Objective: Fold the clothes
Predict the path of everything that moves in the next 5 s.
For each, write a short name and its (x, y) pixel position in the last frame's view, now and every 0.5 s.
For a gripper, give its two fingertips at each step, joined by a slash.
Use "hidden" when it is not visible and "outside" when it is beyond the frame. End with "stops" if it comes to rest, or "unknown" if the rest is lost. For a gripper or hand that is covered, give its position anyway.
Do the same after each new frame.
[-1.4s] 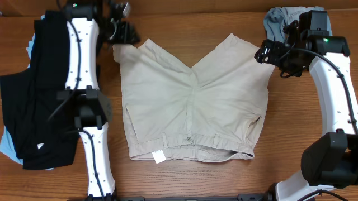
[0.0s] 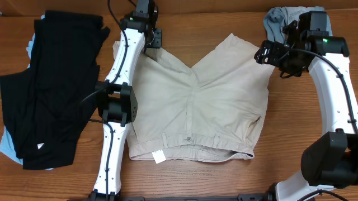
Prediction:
beige shorts: (193, 104) (193, 104) (193, 104) (193, 104) (190, 97) (187, 92) (185, 92) (185, 92) (188, 92) (192, 93) (212, 100)
robot's left gripper: (149, 41)/(157, 41) (153, 41)/(153, 41) (146, 42)/(160, 42) (152, 46)/(153, 46) (156, 25)/(156, 25) (153, 9)/(177, 10) (135, 25)/(161, 24) (107, 16)/(140, 17) (100, 17)/(133, 18) (105, 27)/(136, 28) (122, 23)/(151, 27)
robot's right gripper: (255, 57)/(280, 66) (255, 57)/(280, 66) (255, 57)/(280, 66) (255, 57)/(280, 66) (255, 56)/(280, 65) (255, 56)/(280, 64) (247, 79)/(270, 89) (223, 119)/(236, 122) (229, 145)/(234, 147) (246, 140)/(251, 144) (280, 134)/(282, 140)

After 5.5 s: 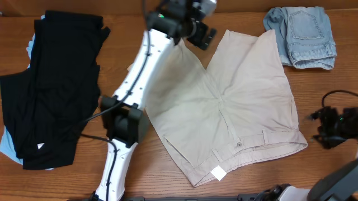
beige shorts: (220, 106) (220, 106) (220, 105) (206, 102) (185, 100) (170, 102) (169, 103) (169, 103) (168, 103) (168, 102) (176, 96)
robot's left gripper: (192, 21)/(214, 36) (211, 41)/(226, 57) (203, 45)/(218, 61) (158, 52)/(179, 61) (115, 81)/(139, 80) (106, 80)/(130, 78) (94, 33)/(123, 30) (83, 10)/(116, 8) stops
robot's right gripper: (306, 116)/(315, 134) (317, 100)/(329, 120) (317, 100)/(329, 120) (316, 100)/(329, 119) (278, 79)/(293, 92) (243, 77)/(258, 87) (245, 78)/(260, 86) (245, 80)/(252, 83) (248, 77)/(250, 78) (240, 75)/(253, 82) (254, 69)/(254, 69)

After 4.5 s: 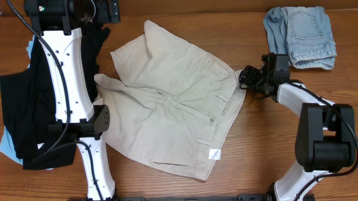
beige shorts: (168, 102) (176, 96) (185, 91) (194, 85) (194, 85) (194, 85) (194, 85) (194, 85) (194, 85) (194, 85) (190, 86)
robot's left gripper: (84, 11)/(117, 9) (85, 9)/(118, 8) (90, 16)/(122, 15) (119, 18)/(144, 22) (152, 35)/(172, 44) (149, 48)/(169, 56) (136, 63)/(157, 68) (130, 56)/(152, 57) (136, 54)/(147, 52) (140, 50)/(142, 50) (133, 64)/(133, 64)
robot's right gripper: (240, 75)/(253, 82) (254, 69)/(254, 69) (262, 46)/(281, 58) (251, 64)/(273, 76) (247, 68)/(268, 80) stops

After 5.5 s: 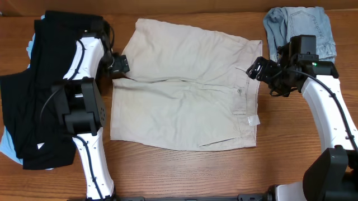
robot's left gripper: (102, 80)/(125, 74) (88, 45)/(116, 38) (82, 47)/(114, 38) (85, 93)/(118, 80) (100, 127)/(122, 107) (109, 149)/(124, 126) (109, 150)/(122, 127) (111, 145)/(120, 129) (112, 143)/(121, 129) (118, 134)/(118, 133) (118, 133)/(118, 133)
robot's right gripper: (247, 72)/(269, 85) (260, 75)/(285, 88) (263, 105)/(287, 123) (269, 117)/(293, 141) (252, 127)/(274, 148) (246, 125)/(269, 145) (244, 124)/(266, 143) (244, 124)/(266, 142) (244, 124)/(266, 142) (248, 133)/(261, 143) (240, 138)/(253, 150)

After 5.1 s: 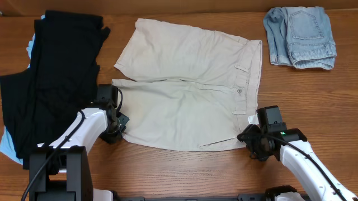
beige shorts: (187, 88) (187, 87) (189, 67) (195, 81) (199, 93) (203, 94) (204, 93) (209, 92) (208, 92) (208, 92) (195, 94)
robot's left gripper: (118, 133)/(118, 133) (117, 128)/(117, 128) (103, 77)/(103, 77) (94, 78)/(94, 78) (111, 72)/(111, 72) (137, 60)/(137, 60) (151, 38)/(155, 37) (136, 40)/(161, 33) (139, 63)/(161, 65) (149, 84)/(150, 84) (130, 97)/(132, 96)
robot's right gripper: (241, 138)/(252, 149) (245, 142)/(246, 143) (258, 106)/(258, 106) (271, 117)/(272, 117) (282, 130)/(282, 130) (277, 116)/(277, 116) (281, 99)/(281, 100) (277, 79)/(294, 100) (271, 87)/(292, 106) (271, 87)/(292, 105) (268, 82)/(290, 99)

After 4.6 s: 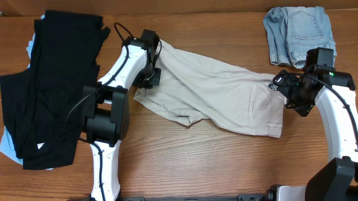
beige shorts: (208, 92) (192, 94) (180, 97) (180, 97) (175, 96) (185, 95) (204, 94) (214, 93) (218, 93) (219, 92) (197, 90)
robot's left gripper: (147, 87)/(148, 87) (126, 99)/(129, 99) (109, 93)/(133, 88) (99, 59)/(127, 52) (98, 57)/(127, 50) (101, 57)/(129, 50) (136, 55)/(136, 55) (152, 80)/(152, 80) (157, 89)/(157, 89) (160, 89)/(160, 89) (160, 89)/(160, 89)
robot's right gripper: (271, 87)/(292, 105) (264, 84)/(286, 100) (248, 92)/(266, 102) (242, 97)/(259, 106) (233, 100)/(241, 104) (244, 103)/(245, 104) (271, 94)/(271, 94) (273, 92)/(273, 93) (277, 84)/(277, 85) (274, 81)/(274, 82) (223, 74)/(223, 74)

